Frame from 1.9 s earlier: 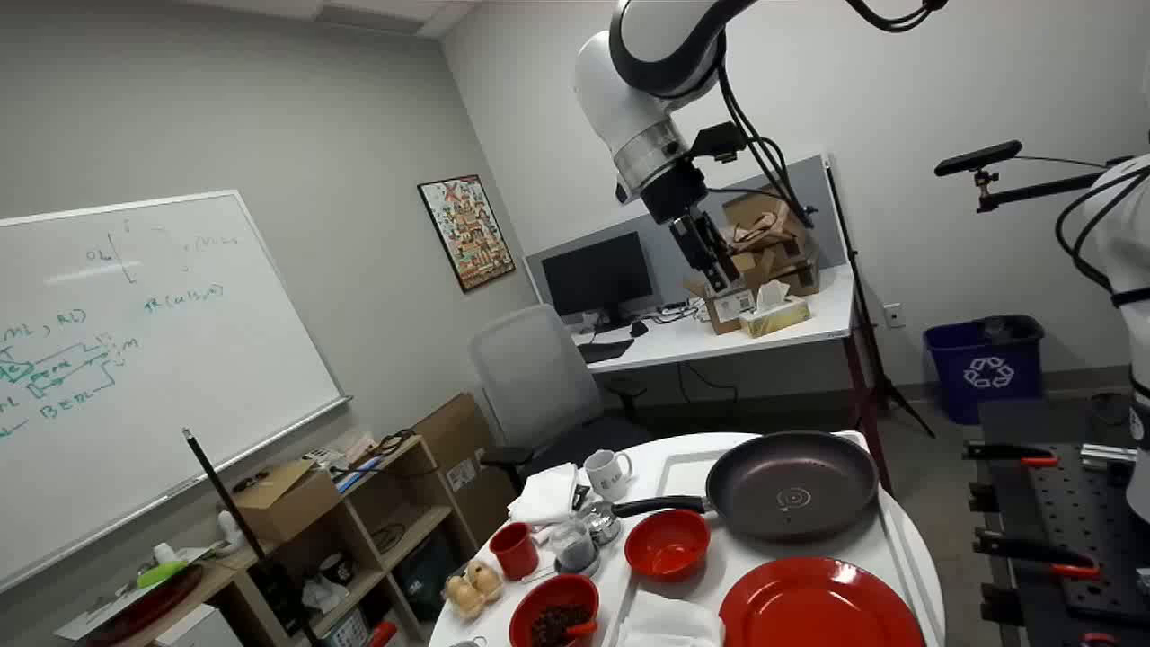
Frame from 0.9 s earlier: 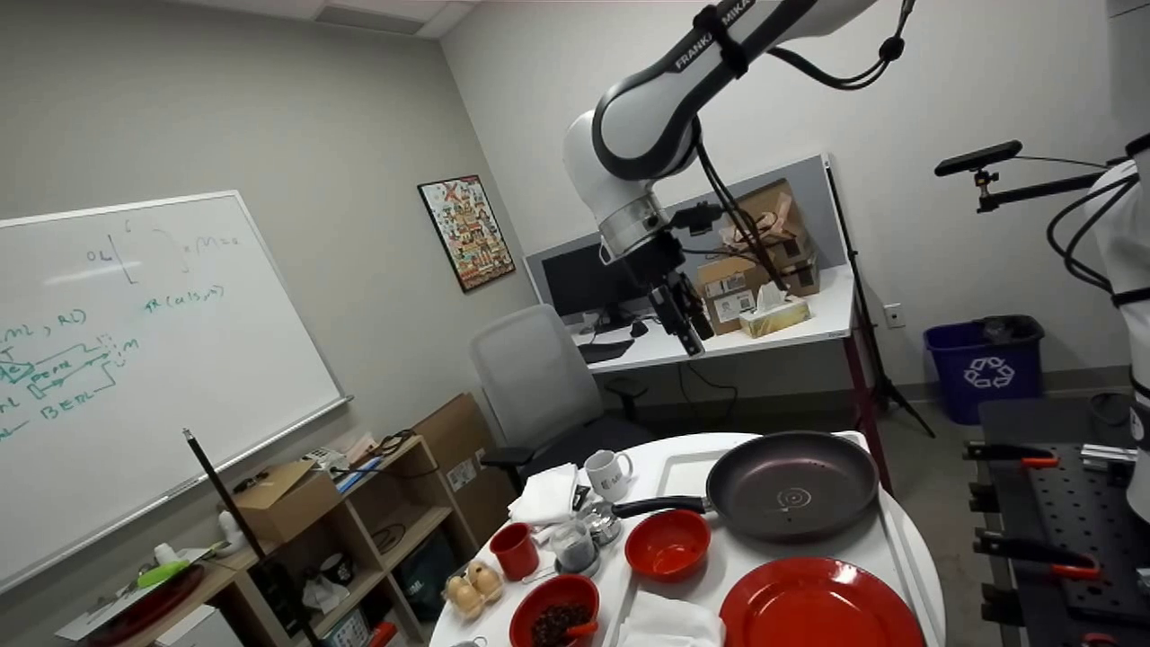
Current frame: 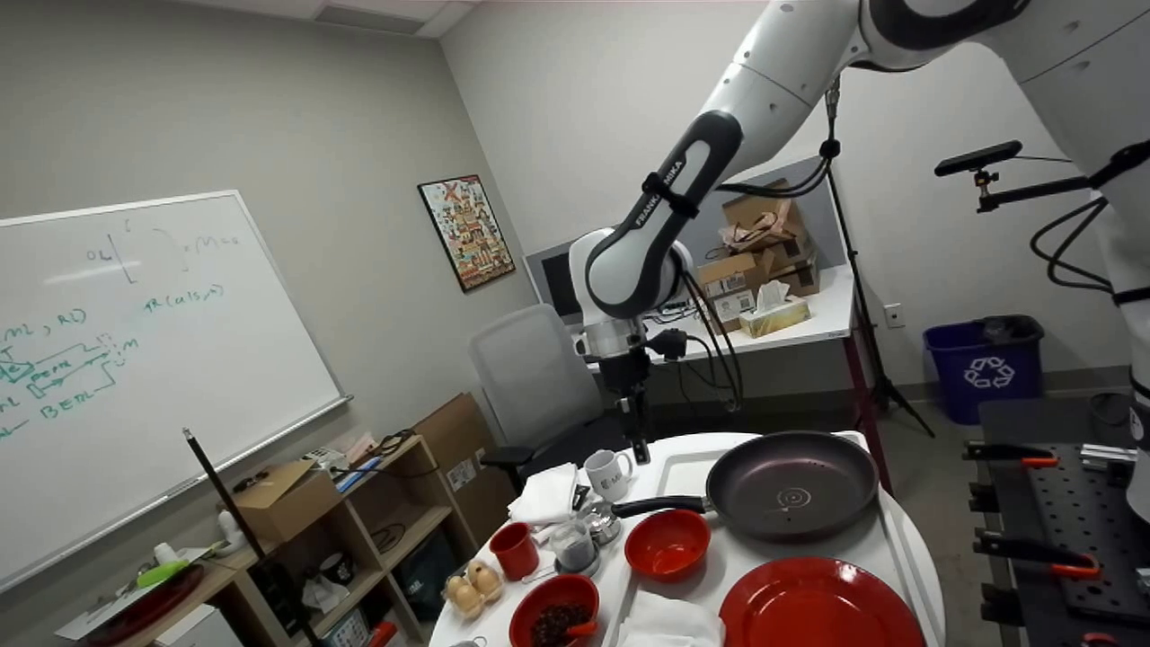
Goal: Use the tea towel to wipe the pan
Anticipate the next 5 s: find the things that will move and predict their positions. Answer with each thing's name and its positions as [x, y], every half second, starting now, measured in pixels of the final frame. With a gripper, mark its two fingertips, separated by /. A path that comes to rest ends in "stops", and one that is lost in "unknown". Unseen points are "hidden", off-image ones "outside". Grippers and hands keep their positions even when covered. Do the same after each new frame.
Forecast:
gripper: [649, 442]/[645, 462] [643, 495]/[637, 511] [655, 533]/[648, 552] [662, 548]/[663, 573] [650, 567]/[658, 598] [649, 556]/[657, 580] [643, 551]/[651, 571] [639, 566]/[648, 586] [644, 569]/[652, 590] [654, 597]/[663, 619] [645, 611]/[656, 635]

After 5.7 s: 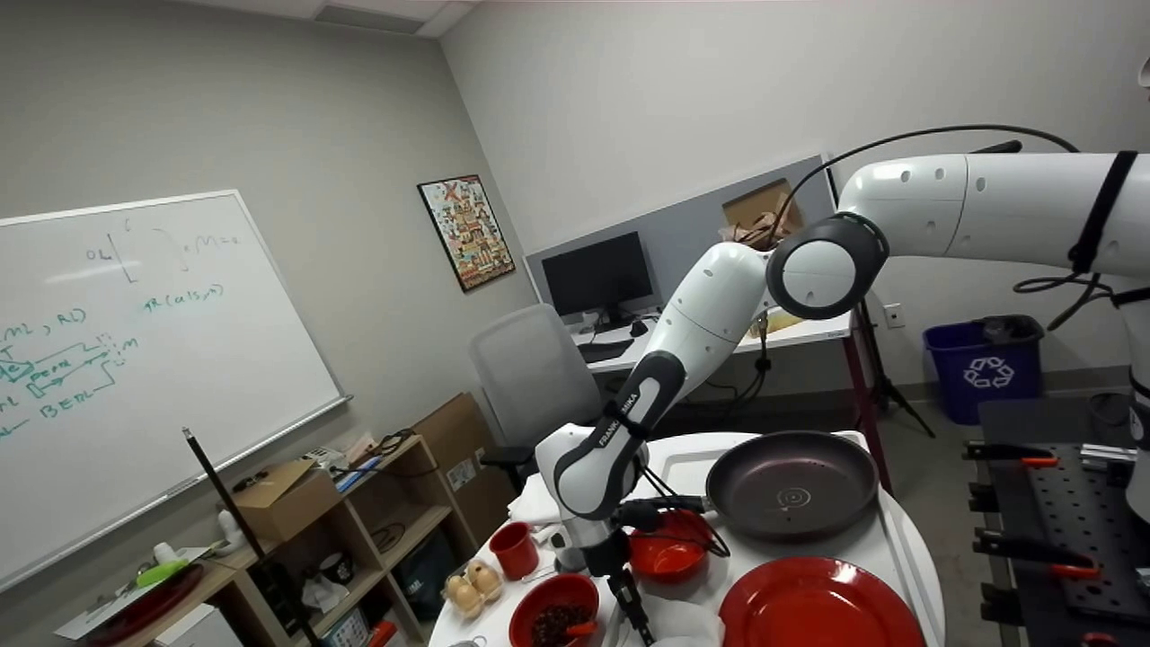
white tea towel with red stripes: [668, 634] [664, 637] [659, 639] [655, 639] [663, 618] [684, 561] [705, 504] [743, 472] [770, 461] [776, 460] [785, 457]
gripper: [643, 622]/[653, 644] [645, 636]/[650, 644] [635, 643]/[636, 645] [628, 645]/outside [620, 614]/[623, 617] [623, 528]/[624, 532] [668, 462]/[668, 464] [729, 444]/[728, 446] [761, 430]/[759, 431] stops

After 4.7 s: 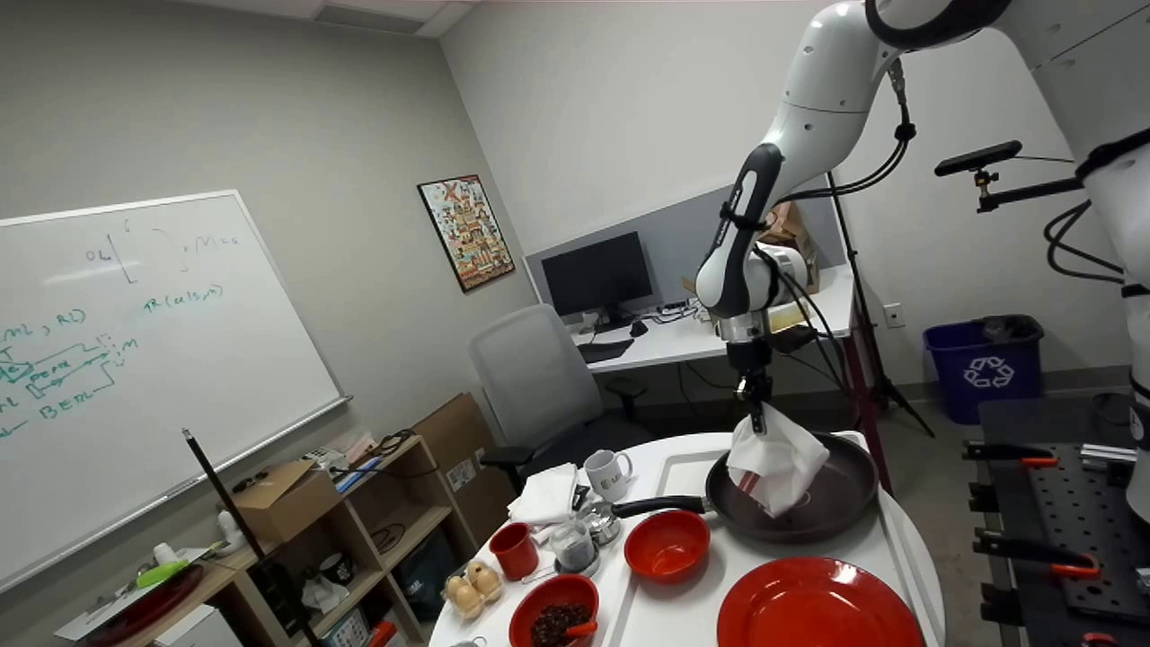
white tea towel with red stripes: [776, 460] [789, 455] [801, 448] [808, 446] [797, 465] [787, 470] [797, 485] [806, 500] [807, 503] [784, 476] [765, 453]
gripper: [762, 432]/[760, 434] [770, 436]/[768, 437] [795, 418]/[793, 419] [799, 424]/[798, 426] [785, 448]/[784, 450] [769, 454]/[768, 456] [760, 476]/[758, 478] [776, 506]/[776, 508] [804, 513]/[805, 516] [770, 459]/[770, 461] [756, 419]/[755, 420]

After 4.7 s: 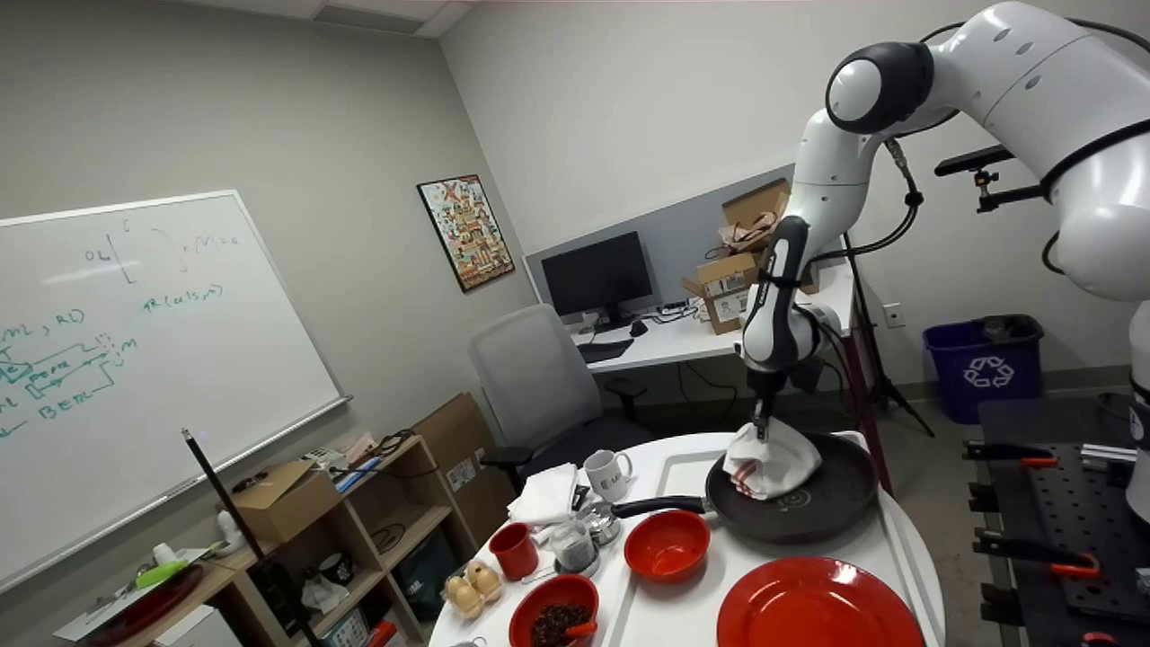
white tea towel with red stripes: [771, 458] [763, 450] [752, 448] [741, 450] [749, 465] [756, 477] [764, 479] [773, 482] [777, 486] [774, 492] [771, 501]
gripper: [762, 437]/[761, 439] [755, 421]/[754, 423] [736, 422]/[736, 425] [732, 428]/[732, 430] [760, 460]/[759, 462] [762, 459]/[762, 461] [766, 462]/[765, 464] [784, 465]/[784, 468] [781, 466]/[780, 468] [773, 474]/[773, 477] [771, 490]/[770, 493]

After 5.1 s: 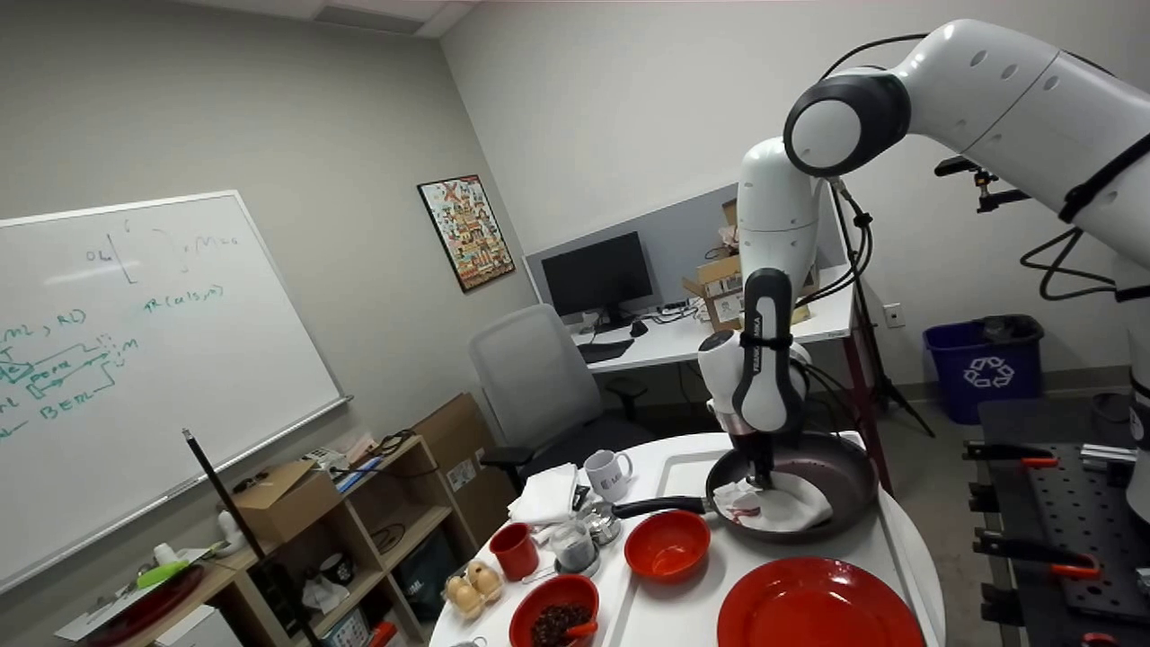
white tea towel with red stripes: [771, 503] [776, 507] [801, 507] [818, 503] [815, 504] [803, 507] [795, 509] [772, 500] [759, 490] [756, 462] [746, 430]
gripper: [770, 493]/[770, 496] [777, 505]/[776, 508] [808, 512]/[808, 515] [828, 511]/[829, 514] [823, 513]/[823, 516] [799, 515]/[800, 518] [799, 515]/[799, 518] [764, 498]/[763, 501] [751, 474]/[750, 476] [750, 443]/[749, 445] [745, 411]/[743, 413]

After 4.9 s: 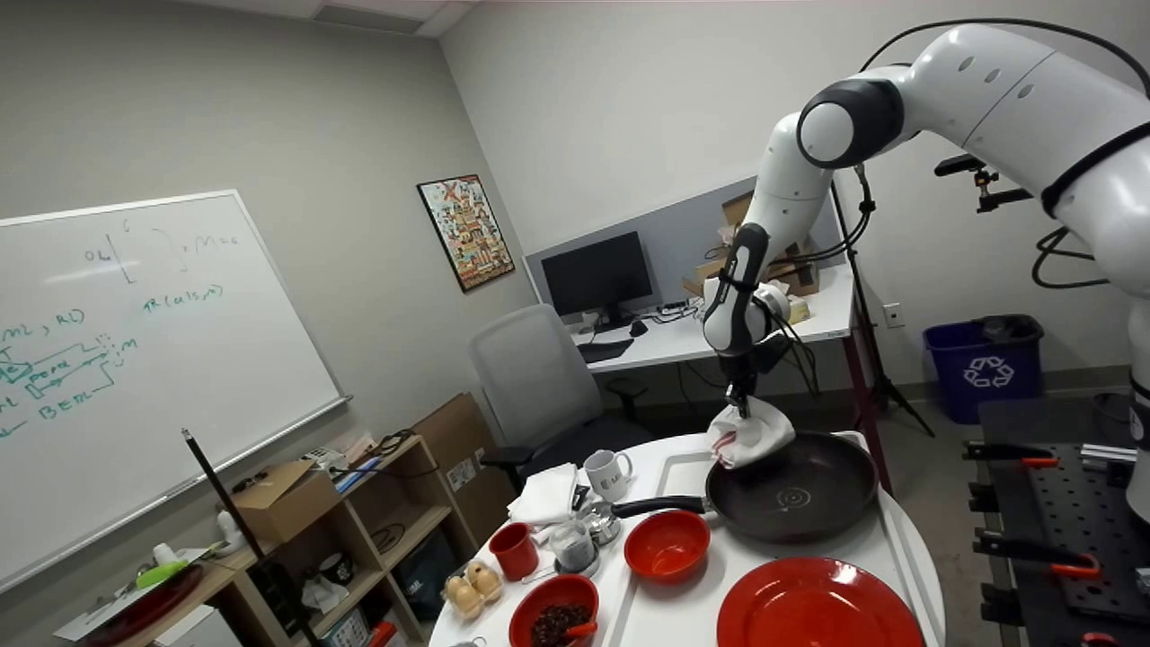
white tea towel with red stripes: [749, 433] [724, 408] [695, 403] [694, 433] [706, 483] [719, 524] [722, 528] [718, 552] [701, 579] [684, 601] [672, 627]
gripper: [747, 416]/[746, 418] [723, 386]/[721, 387] [696, 378]/[696, 379] [693, 406]/[692, 406] [696, 454]/[695, 456] [705, 494]/[705, 496] [705, 495]/[705, 497] [703, 516]/[702, 519] [685, 541]/[685, 543] [668, 564]/[666, 567] [656, 602]/[655, 606]

